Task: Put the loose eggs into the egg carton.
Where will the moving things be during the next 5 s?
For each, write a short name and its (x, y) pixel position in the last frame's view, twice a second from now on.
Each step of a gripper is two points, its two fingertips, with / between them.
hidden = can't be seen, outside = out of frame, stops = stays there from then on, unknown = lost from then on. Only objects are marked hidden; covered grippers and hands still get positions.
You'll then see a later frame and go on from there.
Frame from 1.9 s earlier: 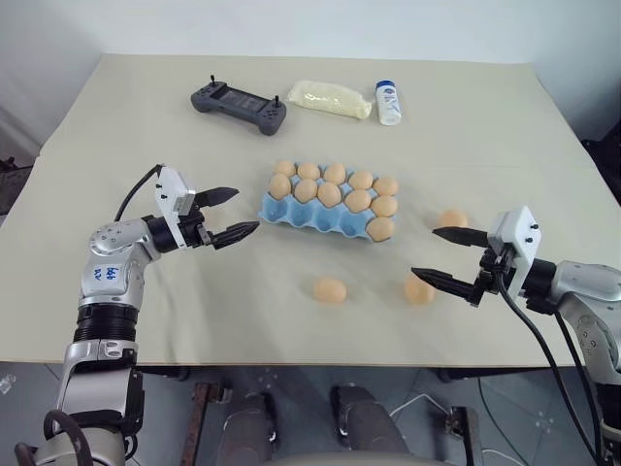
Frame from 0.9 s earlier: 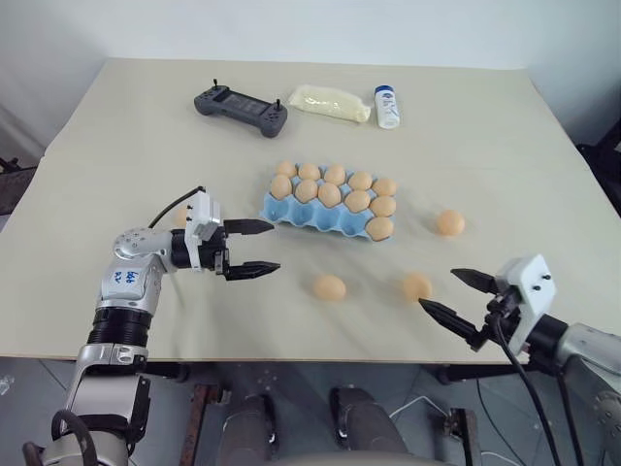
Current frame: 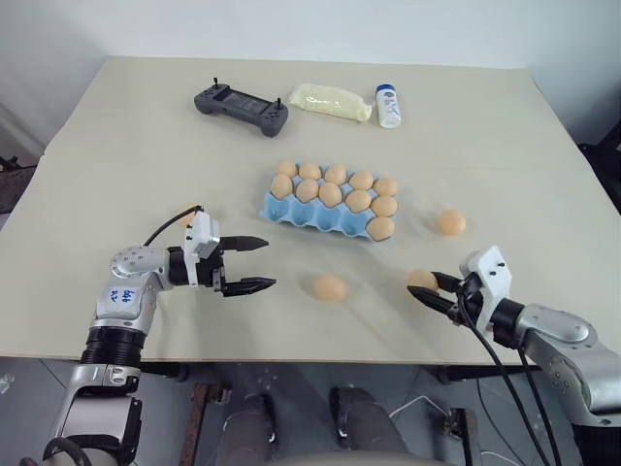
brown egg: (422, 283) (385, 202) (366, 209) (348, 216) (351, 218) (349, 217) (346, 217) (342, 216) (338, 216) hidden hidden
brown egg: (450, 222) hidden hidden (443, 217) (451, 220) (447, 219) (445, 217) (447, 212) (414, 178) (334, 188) (309, 203)
brown egg: (192, 216) (191, 216) (187, 217) (182, 217) (187, 217) (186, 216) (182, 217) (178, 219) stops
left gripper: (269, 243)/(277, 281) (269, 237)/(278, 275) (268, 233)/(278, 272) (268, 229)/(278, 268) (267, 228)/(278, 266) (268, 226)/(278, 265) (266, 226)/(278, 264) (263, 225)/(277, 263) (262, 228)/(275, 265) (259, 229)/(273, 266) (254, 228)/(271, 265)
right gripper: (430, 272)/(407, 286) (396, 190)/(369, 208) (379, 187)/(352, 214) (361, 185)/(334, 219) (431, 241)/(407, 279) (476, 222)/(441, 252) (469, 209)/(434, 222) (459, 204)/(430, 212) (425, 168)/(393, 182) (345, 180)/(317, 197) (334, 193)/(311, 217)

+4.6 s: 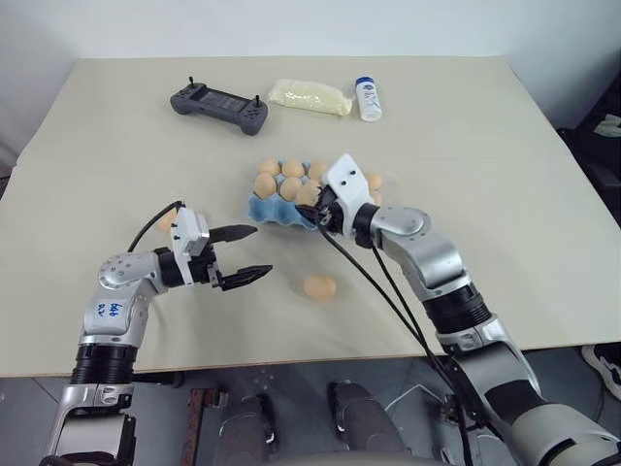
brown egg: (310, 196) (310, 205) (314, 215) (316, 216) (317, 216) (319, 216) stops
brown egg: (319, 286) (320, 287) (322, 287) (322, 287) (324, 287) (324, 287) (324, 287) (326, 286) (312, 240) (292, 209) (294, 209)
brown egg: (173, 220) (175, 220) (177, 219) (180, 219) (180, 218) (182, 218) (182, 218) (184, 218) stops
left gripper: (258, 229)/(273, 266) (253, 228)/(271, 264) (250, 226)/(270, 263) (247, 224)/(273, 260) (291, 247)/(318, 283) (324, 257)/(349, 295) (331, 268)/(353, 305) (337, 269)/(350, 293) (320, 225)/(337, 242) (289, 198)/(310, 211) (273, 215)/(298, 234)
right gripper: (321, 189)/(295, 206) (342, 194)/(320, 222) (368, 197)/(352, 240) (398, 224)/(392, 272) (394, 225)/(391, 272) (390, 228)/(387, 275) (395, 239)/(394, 283) (397, 236)/(393, 281) (398, 232)/(394, 277) (401, 224)/(395, 269) (405, 220)/(398, 264)

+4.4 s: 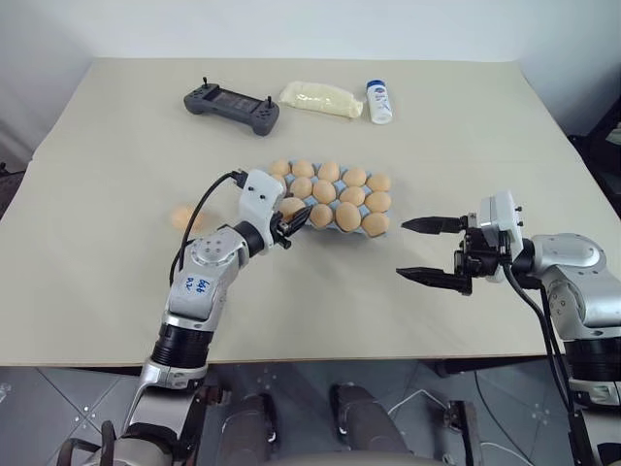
brown egg: (187, 217) (188, 217) (188, 216) (190, 217) (193, 215) (189, 215) (190, 216) (224, 188) (258, 190) (266, 200) (269, 206)
left gripper: (292, 194)/(312, 206) (276, 211)/(300, 229) (260, 228)/(288, 253) (221, 249)/(251, 274) (166, 215)/(206, 234) (165, 197)/(205, 209) (187, 203)/(214, 211) (229, 177)/(249, 186) (261, 170)/(283, 183) (261, 165)/(288, 182) (249, 149)/(283, 169)
right gripper: (401, 225)/(395, 270) (404, 221)/(398, 265) (407, 216)/(401, 259) (408, 210)/(401, 251) (405, 206)/(398, 249) (404, 207)/(397, 249) (404, 209)/(398, 250) (405, 207)/(398, 250) (408, 207)/(398, 250) (411, 210)/(400, 252) (413, 212)/(401, 253)

